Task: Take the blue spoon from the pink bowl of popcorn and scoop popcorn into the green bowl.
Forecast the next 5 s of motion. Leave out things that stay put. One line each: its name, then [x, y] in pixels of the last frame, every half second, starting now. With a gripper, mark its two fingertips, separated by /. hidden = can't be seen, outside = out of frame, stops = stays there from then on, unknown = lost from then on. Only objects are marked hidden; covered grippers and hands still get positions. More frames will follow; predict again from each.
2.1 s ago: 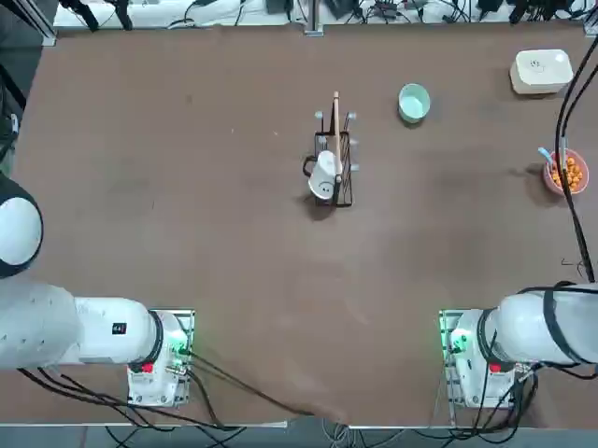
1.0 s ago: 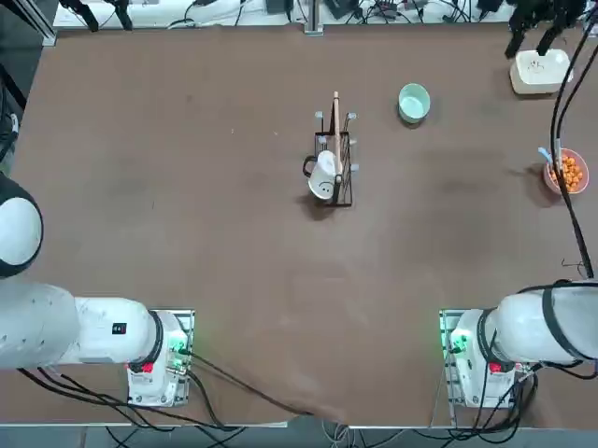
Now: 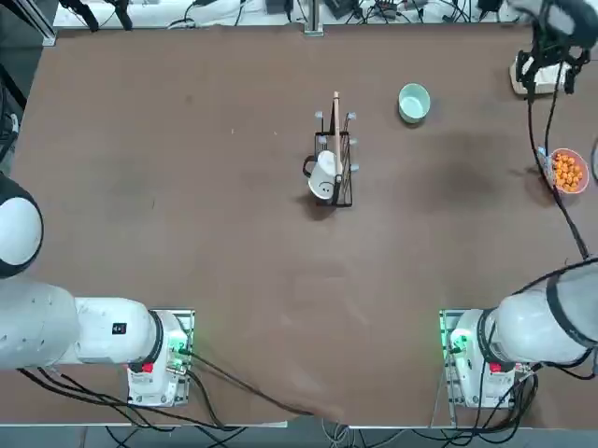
right gripper: [531, 99]/[569, 93] [522, 119]/[555, 109] [526, 132]/[555, 124] [530, 145]/[555, 138] [534, 158]/[555, 152] [538, 156]/[553, 153] [542, 155]/[551, 153] [545, 155]/[549, 154] [545, 157]/[549, 155] [542, 156]/[547, 154] [540, 155]/[545, 153]

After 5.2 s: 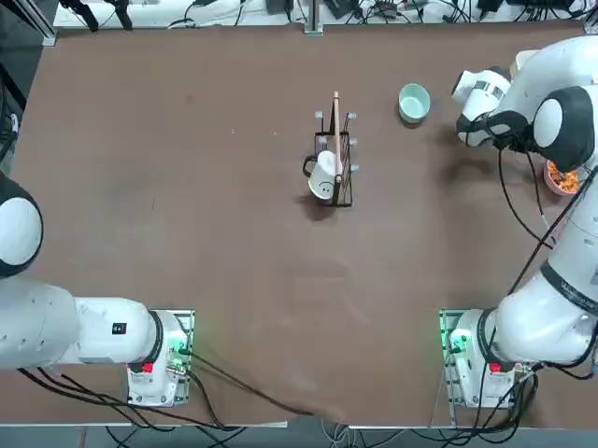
right gripper: [539, 154]/[544, 152] [529, 136]/[533, 134] [518, 118]/[523, 116] [486, 99]/[491, 97] [460, 88]/[464, 86] [435, 82]/[440, 80] [421, 84]/[426, 82] [410, 86]/[415, 84] [403, 89]/[407, 87] [399, 91]/[404, 89] [397, 90]/[401, 88]

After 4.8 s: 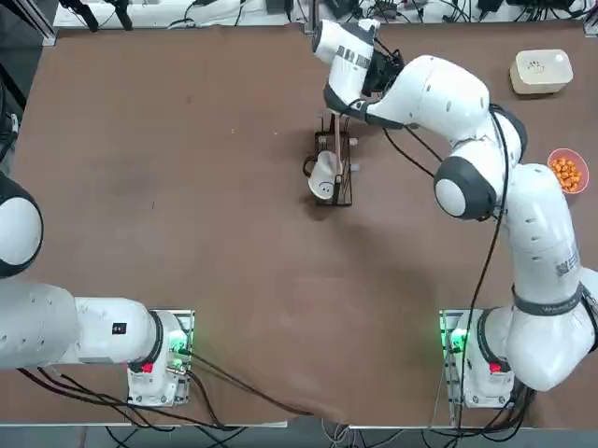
blue spoon: hidden [400, 103] [402, 94] [408, 87] [439, 90] [479, 96] [521, 105] [555, 120] [562, 143] [560, 154] [551, 165]
right gripper: [397, 91]/[402, 90] [398, 88]/[402, 86] [400, 81]/[405, 79] [406, 75]/[410, 73] [435, 77]/[440, 75] [475, 82]/[479, 81] [516, 92]/[521, 90] [549, 109]/[554, 107] [556, 134]/[562, 132] [551, 148]/[565, 140] [540, 153]/[567, 140]

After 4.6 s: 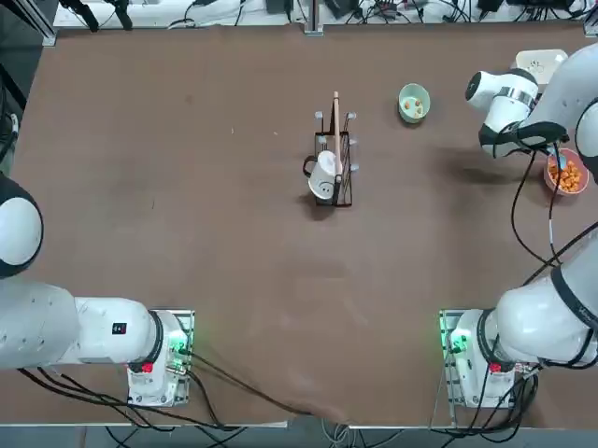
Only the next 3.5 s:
blue spoon: [560, 156] [548, 168] [524, 170] stops
right gripper: [549, 150]/[566, 141] [536, 154]/[567, 140] [519, 143]/[550, 132] [491, 110]/[523, 106] [477, 73]/[507, 75] [477, 33]/[510, 34] [481, 22]/[516, 23] [491, 21]/[526, 21]

